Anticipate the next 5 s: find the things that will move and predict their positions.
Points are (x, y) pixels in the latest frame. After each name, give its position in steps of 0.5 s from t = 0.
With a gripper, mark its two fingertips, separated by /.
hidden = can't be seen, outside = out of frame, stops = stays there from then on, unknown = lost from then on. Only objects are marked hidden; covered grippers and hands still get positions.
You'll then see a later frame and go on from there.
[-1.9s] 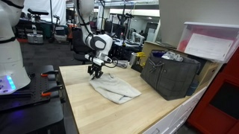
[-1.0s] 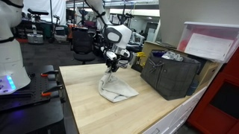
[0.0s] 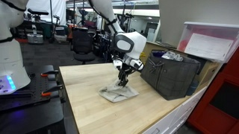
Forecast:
gripper: (120, 86)/(119, 85) (116, 93)/(116, 92) (109, 99)/(109, 96) (121, 92)/(120, 85) (127, 80)/(123, 74) (126, 83)/(121, 78) (131, 88)/(127, 84) (133, 92)/(130, 89) (133, 90)/(133, 90) (138, 89)/(138, 88) (143, 89)/(141, 87)

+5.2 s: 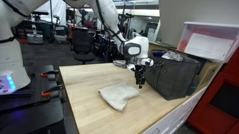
light gray cloth: (119, 95) (119, 95) (119, 95) (118, 95) (116, 93) (114, 91) (110, 88) (107, 87) (110, 92) (112, 93) (112, 93)
gripper: (140, 88)/(138, 84) (131, 86)/(127, 80) (122, 92)/(120, 87) (119, 92)/(119, 91) (116, 95)/(116, 95) (114, 92)/(114, 92) (107, 86)/(107, 86) (105, 85)/(104, 85) (110, 92)/(110, 92) (118, 94)/(118, 94) (116, 84)/(116, 84)

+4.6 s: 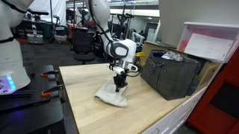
gripper: (117, 92)/(117, 92) (116, 84)/(116, 84) (116, 85)/(117, 82) (113, 91)/(117, 86) (108, 96)/(113, 90) (110, 97)/(112, 89) (112, 97)/(109, 89) (114, 96)/(107, 89) (116, 95)/(107, 89) (119, 88)/(110, 83) (111, 79)/(104, 75)

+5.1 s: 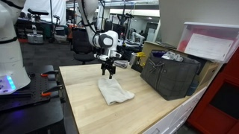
light gray cloth: (114, 92) (114, 92) (114, 92) (114, 92) (114, 92) (111, 89) (105, 83) (104, 83) (107, 86) (107, 87) (107, 88)
gripper: (111, 78)/(104, 75) (107, 80)/(102, 78) (107, 79)/(102, 77) (110, 82)/(105, 80) (110, 84)/(108, 84) (107, 82)/(106, 82) (101, 73)/(101, 73) (104, 76)/(103, 75) (112, 84)/(111, 83) (112, 88)/(110, 83) (126, 84)/(120, 78)

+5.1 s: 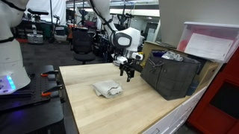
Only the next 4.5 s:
gripper: (128, 82)/(122, 76) (122, 81)/(117, 75) (115, 83)/(112, 76) (116, 73)/(112, 67) (113, 66)/(109, 60) (114, 65)/(110, 60) (123, 57)/(118, 52) (123, 47)/(118, 43) (125, 43)/(120, 39) (125, 41)/(119, 37)

